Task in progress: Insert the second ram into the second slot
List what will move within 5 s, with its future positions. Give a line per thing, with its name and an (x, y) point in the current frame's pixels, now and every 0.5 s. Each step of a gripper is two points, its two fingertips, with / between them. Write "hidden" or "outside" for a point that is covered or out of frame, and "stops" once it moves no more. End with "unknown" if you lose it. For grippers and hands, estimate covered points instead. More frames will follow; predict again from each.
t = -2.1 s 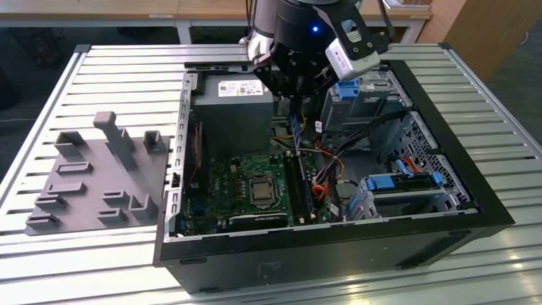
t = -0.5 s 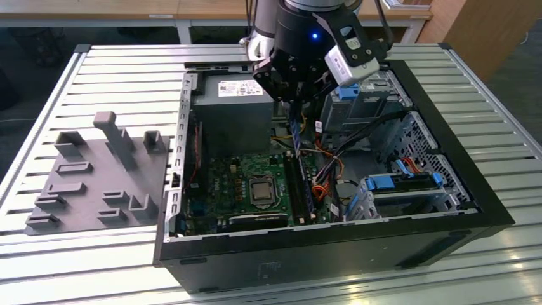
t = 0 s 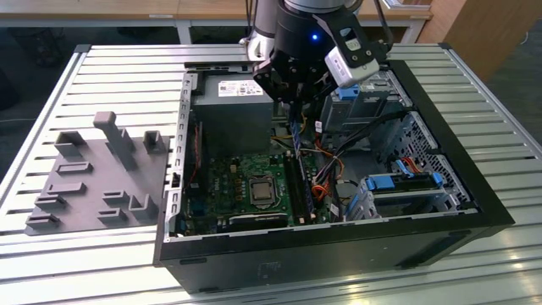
blue RAM stick: (296, 138) (296, 139) (296, 140) (296, 141) (296, 142) (296, 144) (296, 147) (296, 149) stops
gripper: (296, 118)/(294, 119) (296, 119)/(294, 119) (296, 120)/(293, 120) (296, 121)/(293, 121) (296, 121)/(293, 121) (296, 123)/(293, 123) (296, 125)/(293, 125) (296, 128)/(293, 128) stops

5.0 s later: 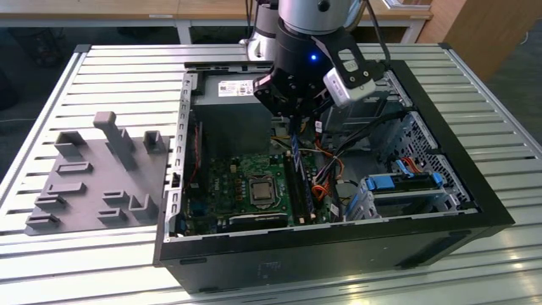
blue RAM stick: (296, 152) (296, 153) (296, 153) (296, 154) (295, 155) (295, 155) (295, 157) (295, 158) (295, 160) stops
gripper: (296, 131)/(293, 131) (296, 132)/(293, 132) (296, 132)/(293, 132) (295, 133)/(293, 133) (295, 133)/(293, 133) (295, 134)/(292, 134) (295, 135)/(292, 135) (295, 136)/(292, 136) (294, 138)/(292, 138) (294, 140)/(291, 140) (293, 143)/(291, 143)

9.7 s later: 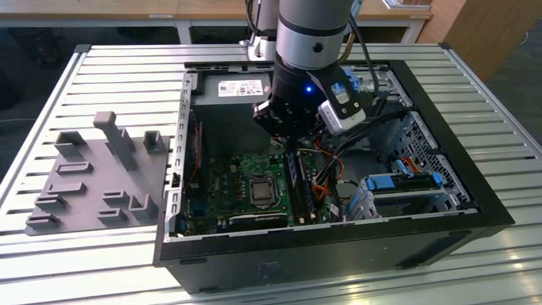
blue RAM stick: (293, 170) (293, 171) (292, 171) (292, 172) (292, 173) (292, 173) (292, 174) (292, 176) (292, 179) stops
gripper: (292, 149)/(290, 149) (292, 149)/(290, 149) (292, 151)/(289, 151) (292, 151)/(289, 151) (292, 151)/(289, 151) (292, 152)/(289, 152) (292, 153)/(289, 153) (291, 155)/(289, 155) (291, 159)/(289, 159) (292, 162)/(290, 162) (292, 164)/(290, 164)

